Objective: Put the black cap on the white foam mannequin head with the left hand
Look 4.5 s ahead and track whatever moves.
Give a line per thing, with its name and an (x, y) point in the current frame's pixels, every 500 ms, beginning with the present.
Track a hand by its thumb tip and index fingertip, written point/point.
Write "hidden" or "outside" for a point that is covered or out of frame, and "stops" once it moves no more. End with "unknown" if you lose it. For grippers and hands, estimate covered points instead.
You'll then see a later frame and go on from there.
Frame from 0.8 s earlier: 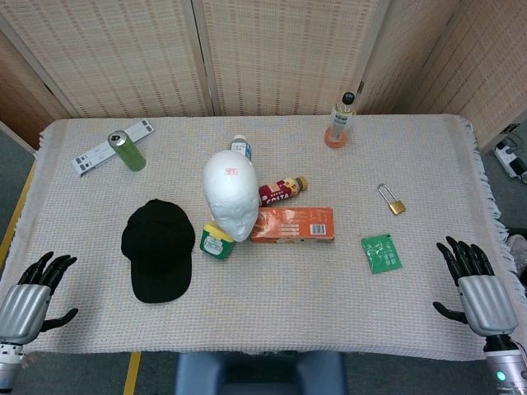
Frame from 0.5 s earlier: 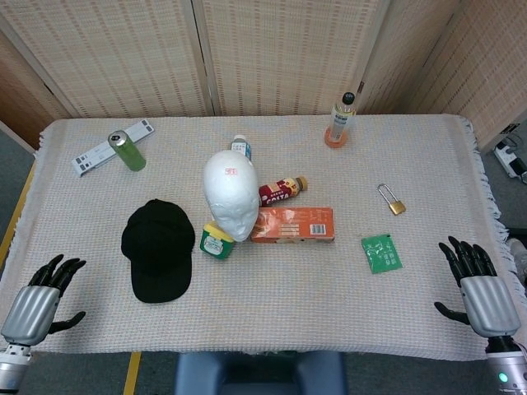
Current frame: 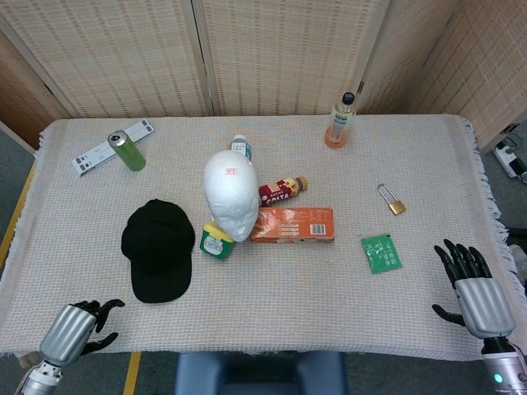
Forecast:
black cap: (158, 249) (158, 249) (158, 249) (159, 247) (159, 243) (155, 224) (147, 176) (186, 156) (224, 178) (234, 201)
left robot hand: (117, 334)/(124, 304) (152, 337)/(158, 319) (160, 314)/(166, 298) (157, 302)/(161, 286) (153, 290)/(155, 272) (143, 266)/(141, 250) (137, 216)/(133, 203) (175, 196)/(169, 185) (213, 226)/(213, 214) (220, 251)/(227, 228)
right robot hand: (433, 306)/(435, 246) (435, 305)/(437, 246) (437, 305)/(439, 246) (438, 307)/(439, 247) (438, 309)/(438, 249) (436, 311)/(435, 251) (435, 313)/(433, 252) (439, 309)/(439, 248) (443, 306)/(446, 245) (444, 307)/(446, 245)

